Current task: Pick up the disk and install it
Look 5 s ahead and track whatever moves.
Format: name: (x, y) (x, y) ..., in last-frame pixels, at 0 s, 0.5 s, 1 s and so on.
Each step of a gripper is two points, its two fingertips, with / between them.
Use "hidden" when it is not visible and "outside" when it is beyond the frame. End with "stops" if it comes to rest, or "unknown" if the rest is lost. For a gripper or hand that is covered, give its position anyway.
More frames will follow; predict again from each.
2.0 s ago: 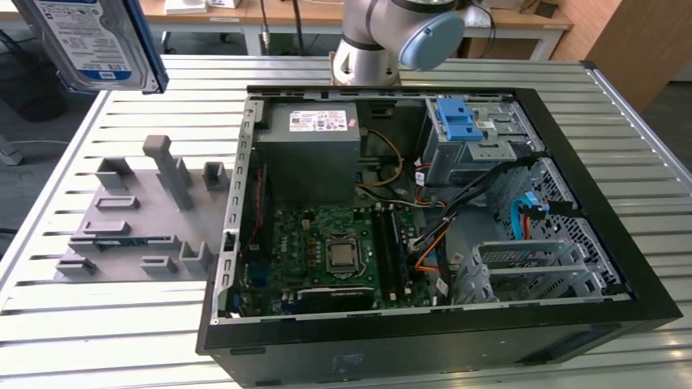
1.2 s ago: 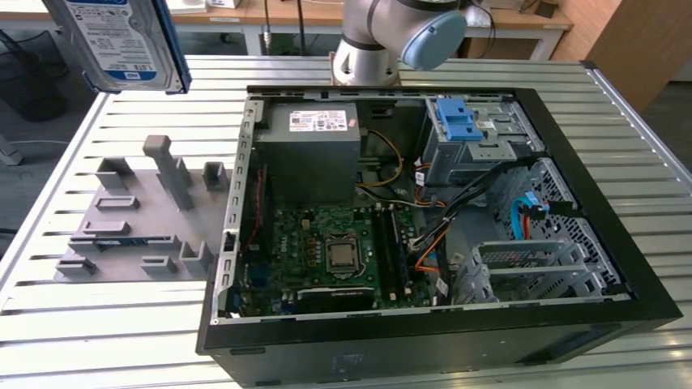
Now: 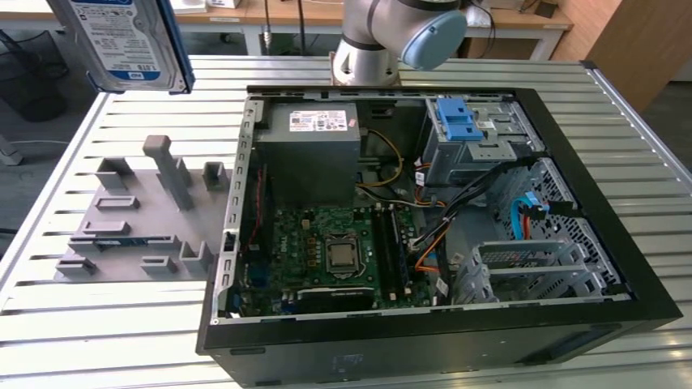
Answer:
hard disk in blue caddy: (119, 28) (123, 28) (128, 28) (132, 28) (136, 29) (141, 29) (145, 29) (145, 31) stops
gripper: outside outside outside outside outside outside/(88, 0) outside/(93, 0) outside/(95, 1) outside/(93, 4) stops

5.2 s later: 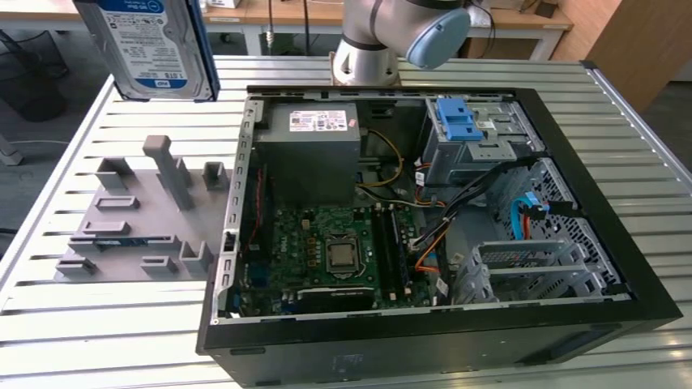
hard disk in blue caddy: (147, 36) (154, 36) (160, 36) (165, 37) (170, 38) (171, 39) (173, 41) (177, 42) (183, 43) (190, 44) (195, 45)
gripper: outside/(93, 7) outside/(100, 8) outside/(108, 8) outside/(115, 8) outside/(120, 9) outside/(120, 11) outside/(120, 13) outside/(125, 14) (142, 0)/(132, 14) (148, 1)/(139, 15) (154, 2)/(145, 16)

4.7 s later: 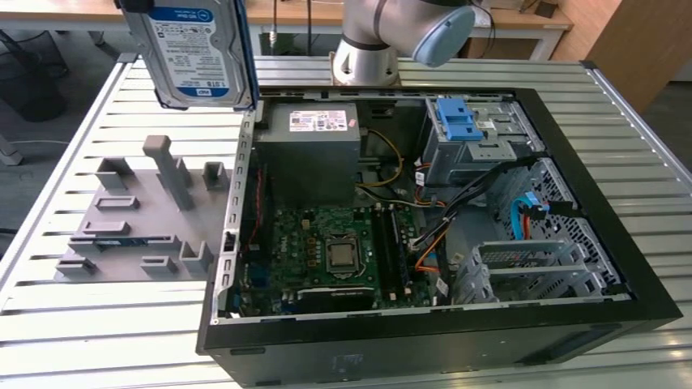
hard disk in blue caddy: (192, 44) (197, 45) (203, 46) (207, 48) (209, 51) (210, 53) (216, 56) (224, 58) (235, 60) (243, 62) (250, 64)
gripper: (151, 2)/(142, 16) (157, 3)/(148, 17) (163, 4)/(154, 18) (167, 5)/(158, 19) (168, 8)/(160, 23) (169, 11)/(160, 26) (173, 14)/(165, 29) (184, 16)/(177, 31) (195, 18)/(188, 33) (202, 20)/(195, 36) (209, 23)/(203, 39)

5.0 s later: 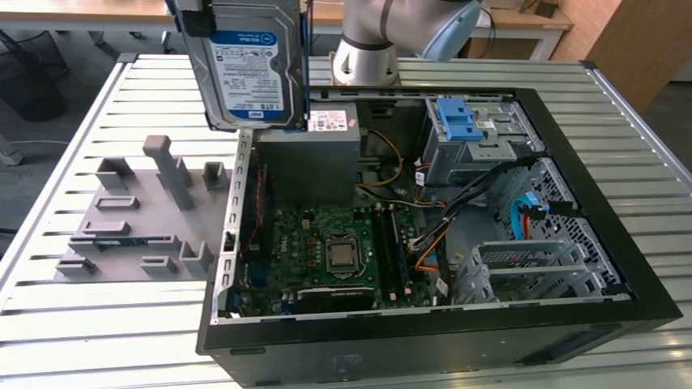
hard disk in blue caddy: (250, 64) (258, 66) (267, 68) (275, 71) (284, 73) (294, 75) (302, 77) (312, 79) (322, 81) (328, 83) (334, 86)
gripper: (209, 23)/(203, 39) (218, 25)/(212, 41) (226, 28)/(221, 44) (235, 30)/(230, 46) (244, 32)/(240, 49) (254, 34)/(250, 51) (263, 37)/(260, 53) (273, 39)/(270, 56) (284, 41)/(281, 58) (291, 43)/(288, 60) (296, 46)/(294, 63)

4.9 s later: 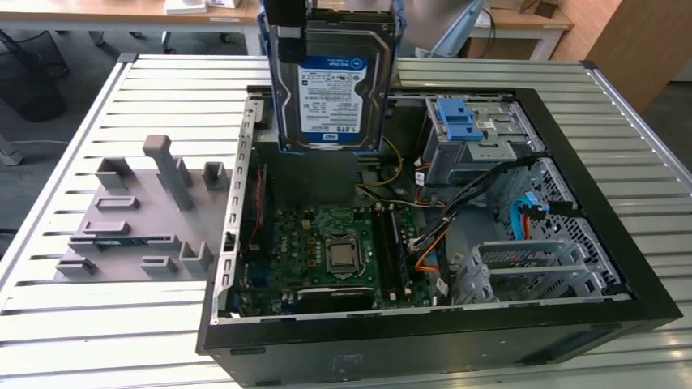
hard disk in blue caddy: (332, 85) (340, 88) (348, 91) (356, 94) (363, 97) (371, 100) (379, 103) (387, 106) (399, 110) stops
gripper: (295, 45)/(293, 63) (303, 49)/(301, 66) (310, 52)/(309, 70) (319, 55)/(318, 73) (328, 58)/(328, 76) (336, 61)/(336, 79) (344, 64)/(345, 82) (352, 68)/(353, 86) (362, 71)/(364, 89) (368, 73)/(370, 91) (368, 73)/(370, 91)

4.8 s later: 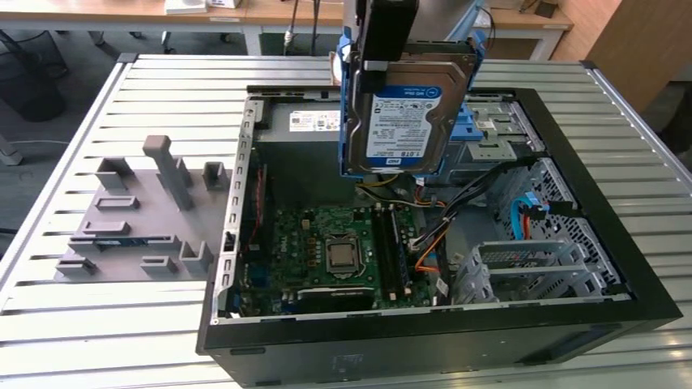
hard disk in blue caddy: (402, 111) (403, 115) (404, 118) (405, 121) (407, 126) (410, 134) (414, 147) (421, 155) (429, 159) (436, 162) (443, 165)
gripper: (368, 73)/(370, 91) (368, 73)/(370, 91) (368, 75)/(370, 93) (369, 79)/(371, 99) (370, 86)/(373, 106) (372, 95)/(375, 116) (374, 108)/(377, 130) (376, 116)/(379, 140) (386, 119)/(390, 143) (400, 121)/(404, 144) (404, 124)/(409, 149)

